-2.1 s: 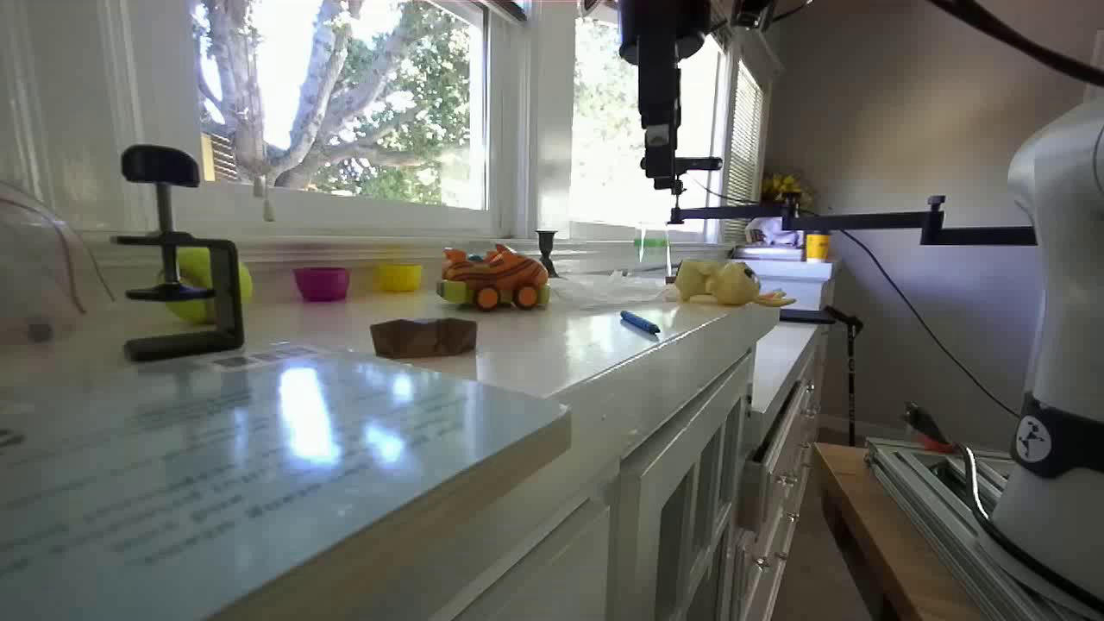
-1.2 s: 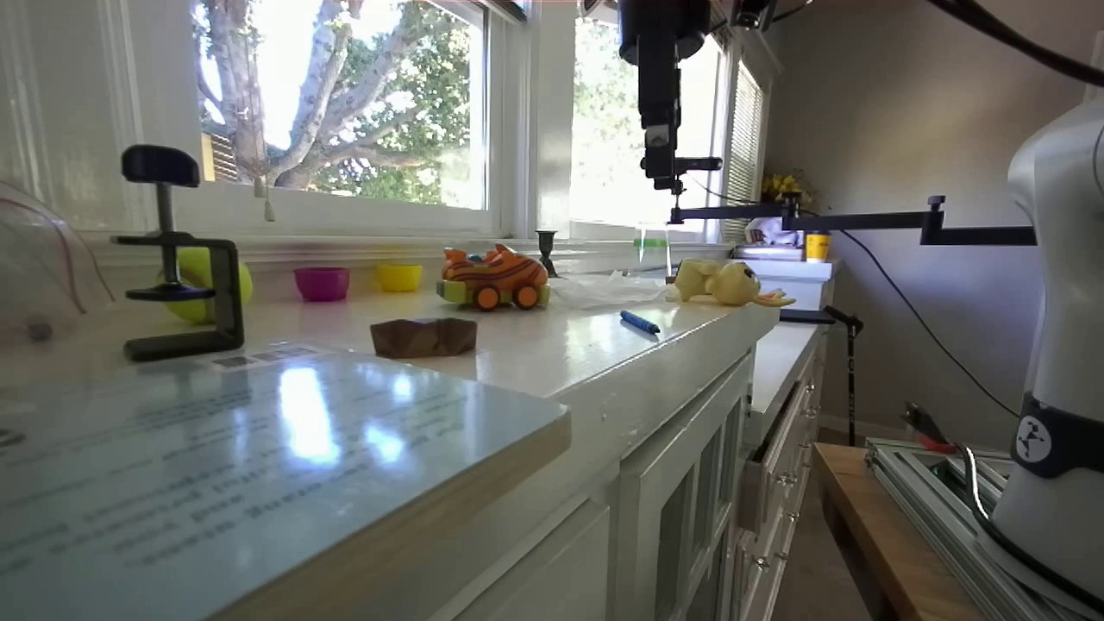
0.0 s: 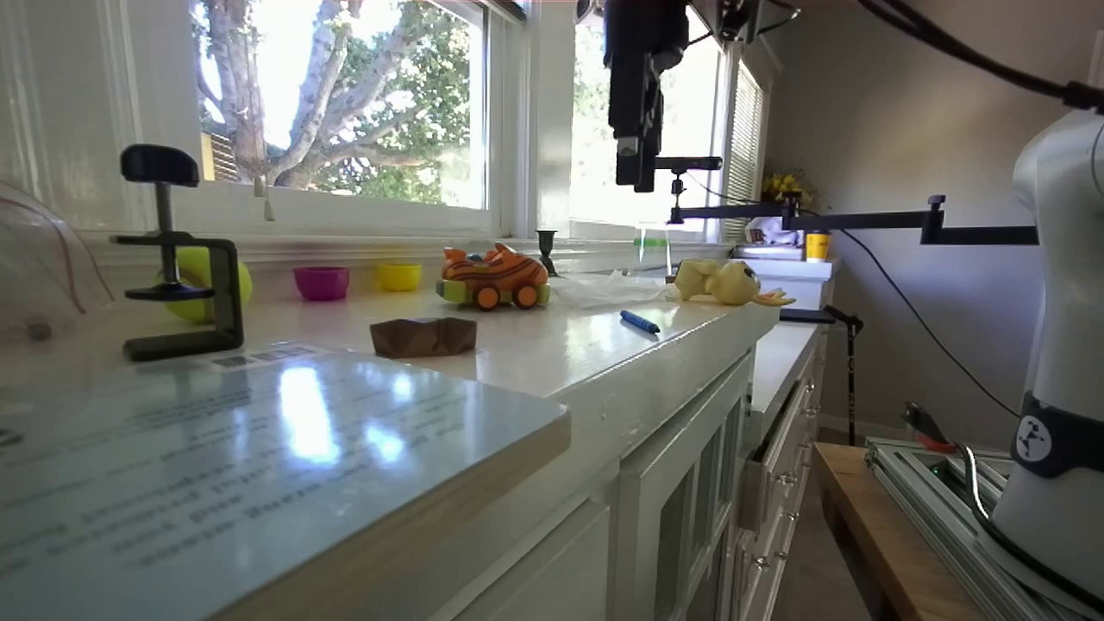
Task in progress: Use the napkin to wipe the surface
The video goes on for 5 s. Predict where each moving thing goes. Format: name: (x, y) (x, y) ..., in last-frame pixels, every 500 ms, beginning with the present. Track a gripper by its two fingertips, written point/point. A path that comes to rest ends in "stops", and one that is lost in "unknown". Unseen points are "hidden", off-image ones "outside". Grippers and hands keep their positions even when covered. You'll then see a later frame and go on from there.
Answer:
white paper napkin: (604, 290) (604, 290) (604, 290) (604, 290) (603, 292) (596, 285) (575, 260) (488, 165) (399, 153) (385, 237) (415, 298)
gripper: (645, 193)/(630, 188) (629, 220)/(595, 228) (631, 245)/(593, 254) (614, 270)/(572, 275) (604, 294)/(569, 298) (584, 297)/(571, 299) (563, 258)/(563, 258) (487, 145)/(487, 145) (377, 98)/(377, 97) (402, 225)/(401, 224) (435, 311)/(434, 311)

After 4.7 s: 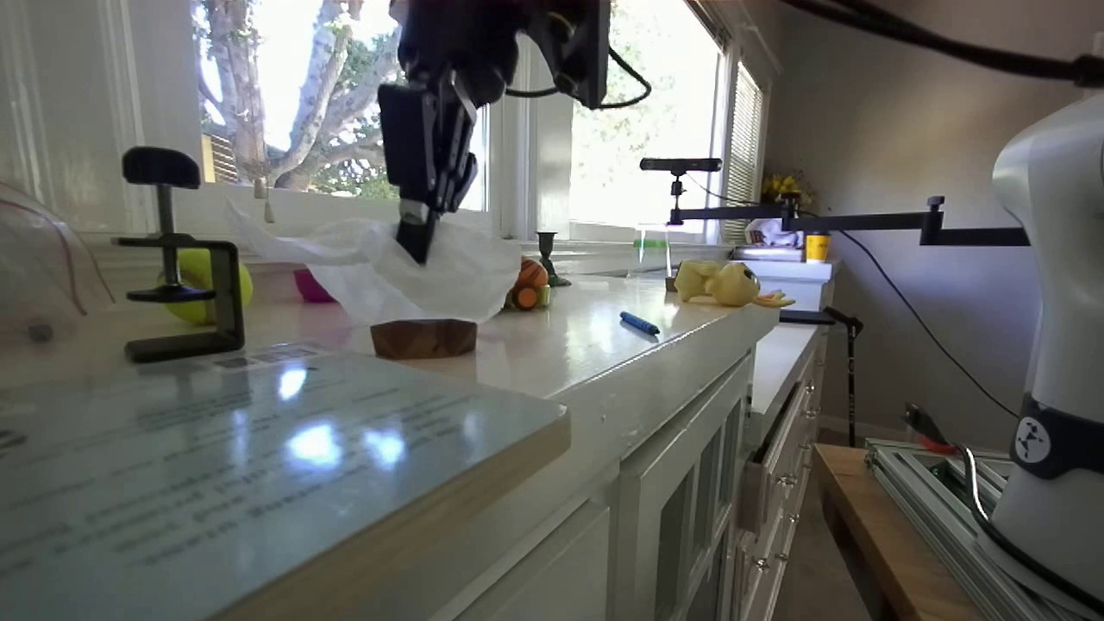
white paper napkin: (400, 274) (423, 310) (393, 312) (380, 314) (428, 313) (410, 313) (396, 317) (407, 314) (388, 314) (414, 310) (436, 267)
gripper: (416, 260)/(415, 260) (438, 326)/(438, 326) (416, 329)/(416, 329) (384, 323)/(383, 324) (470, 323)/(470, 323) (423, 321)/(423, 321) (396, 337)/(396, 337) (438, 325)/(438, 325) (396, 323)/(395, 323) (446, 329)/(446, 329) (438, 257)/(438, 257)

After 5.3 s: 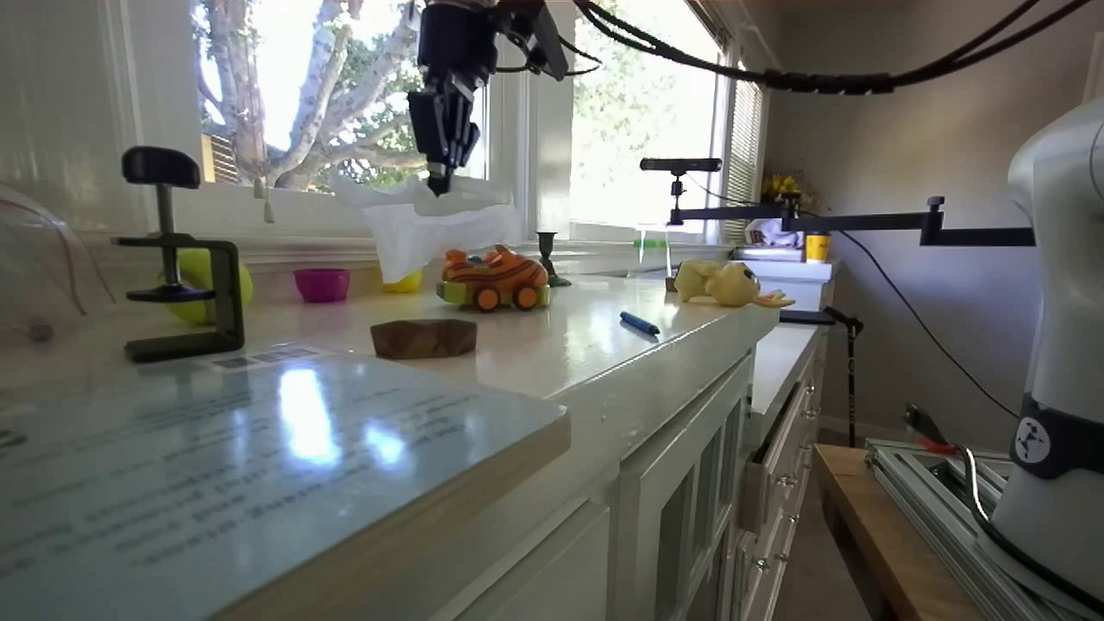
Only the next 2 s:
white paper napkin: (431, 229) (513, 242) (551, 257) (569, 273) (581, 285)
gripper: (440, 207)/(439, 207) (516, 222)/(516, 222) (564, 256)/(564, 256) (566, 292)/(566, 292) (588, 266)/(570, 270)

